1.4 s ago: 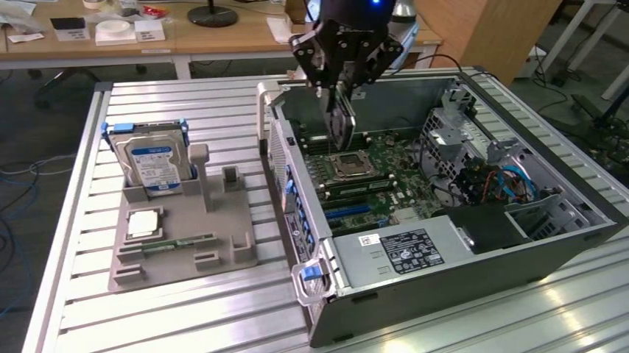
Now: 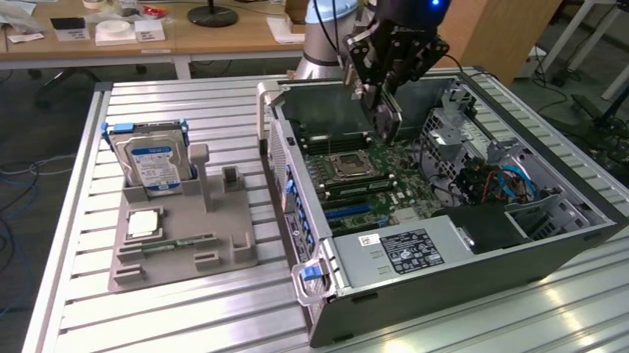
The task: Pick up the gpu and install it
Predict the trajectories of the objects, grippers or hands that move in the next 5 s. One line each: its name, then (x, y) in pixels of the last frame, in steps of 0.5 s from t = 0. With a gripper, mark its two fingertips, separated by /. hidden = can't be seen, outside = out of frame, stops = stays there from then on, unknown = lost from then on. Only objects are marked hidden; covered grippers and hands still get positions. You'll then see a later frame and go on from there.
graphics card: (376, 102) (391, 99) (404, 97) (415, 95) (422, 94) (429, 93) (436, 93) (438, 92) (442, 91) (449, 91) (456, 90)
gripper: (383, 102)/(372, 103) (397, 101)/(387, 101) (410, 99)/(399, 100) (422, 98)/(412, 99) (433, 97)/(423, 98) (442, 96)/(432, 97) (445, 96)/(435, 97) (445, 96)/(435, 97) (449, 95)/(440, 96) (455, 95)/(445, 95) (463, 94)/(454, 95)

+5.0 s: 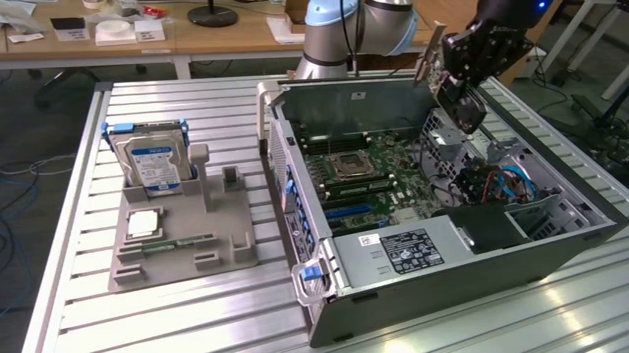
graphics card: (456, 90) (458, 92) (461, 95) (463, 97) (466, 99) (465, 102) (465, 105) stops
gripper: (463, 94)/(454, 95) (473, 93)/(464, 93) (475, 93)/(466, 94) (475, 98)/(466, 99) (473, 103)/(464, 104) (473, 107)/(464, 108) (473, 111)/(464, 112) stops

